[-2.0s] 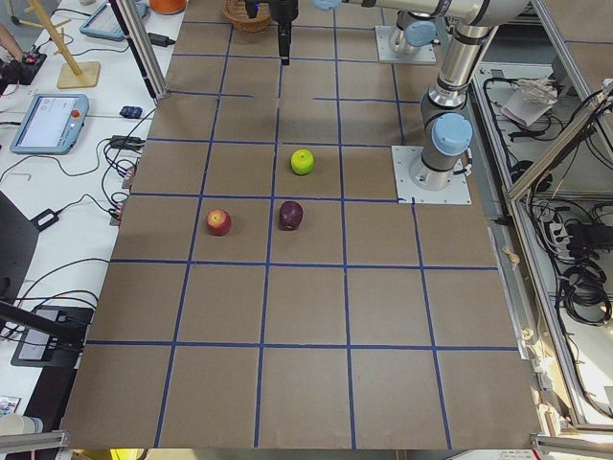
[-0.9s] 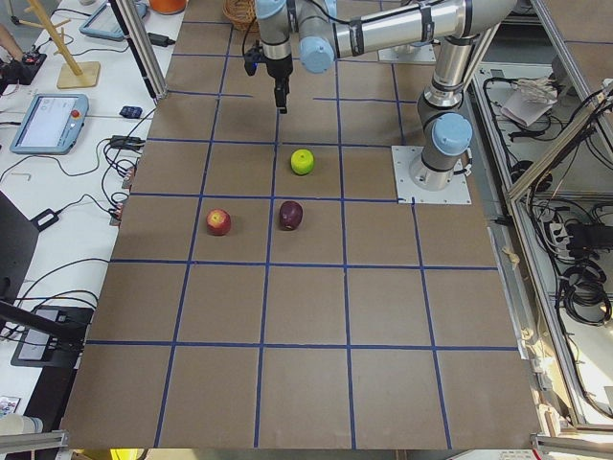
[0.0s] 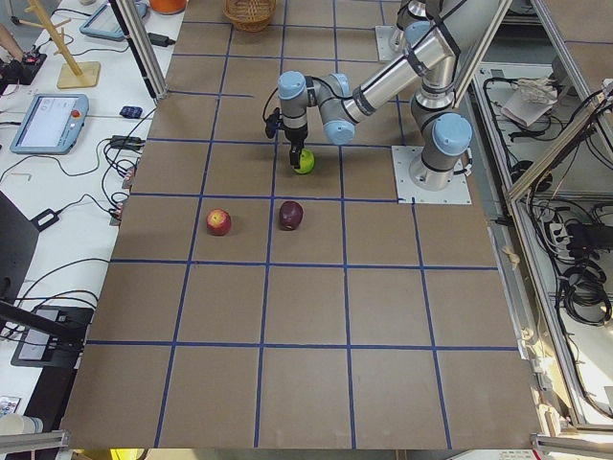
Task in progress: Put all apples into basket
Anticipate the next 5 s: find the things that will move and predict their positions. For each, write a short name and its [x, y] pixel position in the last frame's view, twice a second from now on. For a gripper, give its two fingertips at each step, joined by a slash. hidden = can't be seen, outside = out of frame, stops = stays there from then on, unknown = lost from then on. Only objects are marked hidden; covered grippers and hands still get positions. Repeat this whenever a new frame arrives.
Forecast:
green apple: [303, 162] [293, 141] [283, 119] [275, 100] [277, 96] [278, 93] stops
robot's left gripper: [297, 168]/[301, 149] [295, 170]/[297, 154] [281, 145]/[279, 129] [275, 110]/[269, 96] [280, 99]/[273, 86] [273, 99]/[265, 82] [274, 137]/[272, 119] [282, 184]/[285, 163] [285, 217]/[292, 195] [283, 227]/[291, 204] [282, 228]/[289, 206]
robot's right gripper: outside outside outside outside outside outside [275, 13]/[277, 0] [271, 54]/[276, 40] [272, 81]/[278, 67] [275, 92]/[280, 78] [276, 98]/[282, 84]

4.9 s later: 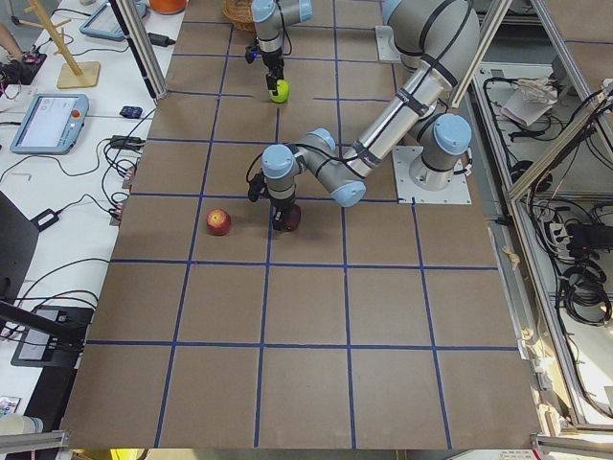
green apple: [279, 91] [276, 82] [273, 64] [271, 27] [270, 0] hidden hidden [262, 1] hidden hidden hidden
dark purple apple: [290, 215] [288, 208] [286, 191] [284, 147] [283, 113] [286, 102] [288, 91] hidden hidden hidden [288, 91]
robot's left gripper: [282, 228]/[289, 206] [282, 224]/[288, 202] [280, 208]/[284, 186] [278, 155]/[274, 136] [285, 108]/[275, 92] [289, 100]/[279, 85] [285, 100]/[276, 83] [270, 120]/[265, 101] [248, 164]/[252, 142] [225, 201]/[235, 179] [215, 224]/[227, 202]
robot's right gripper: [276, 97]/[282, 83] [274, 98]/[279, 85] [270, 66]/[274, 55] [271, 17]/[271, 6] outside outside outside outside outside [266, 8]/outside [270, 44]/[279, 30]

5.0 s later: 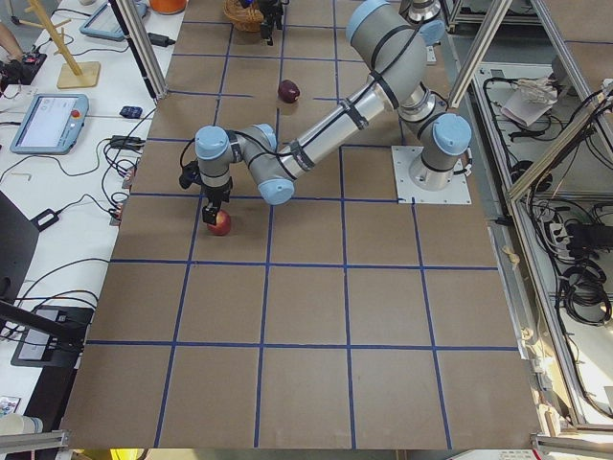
dark purple apple: [288, 91] [288, 91] [288, 91] hidden hidden hidden hidden hidden hidden [250, 8] [245, 12]
red-yellow apple: [218, 222] [225, 215] [232, 208] [248, 184] [268, 153] [282, 126] [287, 104] [290, 93] stops
robot's left gripper: [215, 224]/[227, 202] [212, 233]/[223, 212] [223, 226]/[231, 209] [252, 191]/[255, 173] [278, 154]/[276, 138] [285, 122]/[279, 108] [292, 102]/[284, 88] [292, 100]/[285, 84] [279, 99]/[273, 81] [287, 90]/[284, 72] [301, 67]/[298, 50]
robot's right gripper: [270, 44]/[279, 30] [272, 78]/[285, 66] [279, 93]/[292, 80] [284, 99]/[296, 85] [278, 88]/[288, 78] [274, 40]/[283, 30] [273, 2]/outside outside outside stops

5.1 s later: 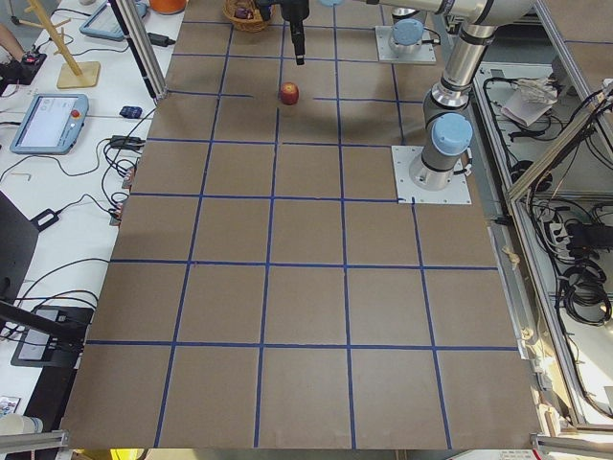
red-yellow apple: [288, 94] [288, 94] [288, 94] [288, 94] [284, 85] [279, 75] [272, 32] [268, 4] hidden hidden hidden
robot's right gripper: outside [268, 36]/[273, 22] [278, 69]/[285, 56] [287, 91]/[294, 78] [290, 100]/[297, 87] [284, 88]/[289, 78] [274, 36]/[278, 25] outside outside outside outside

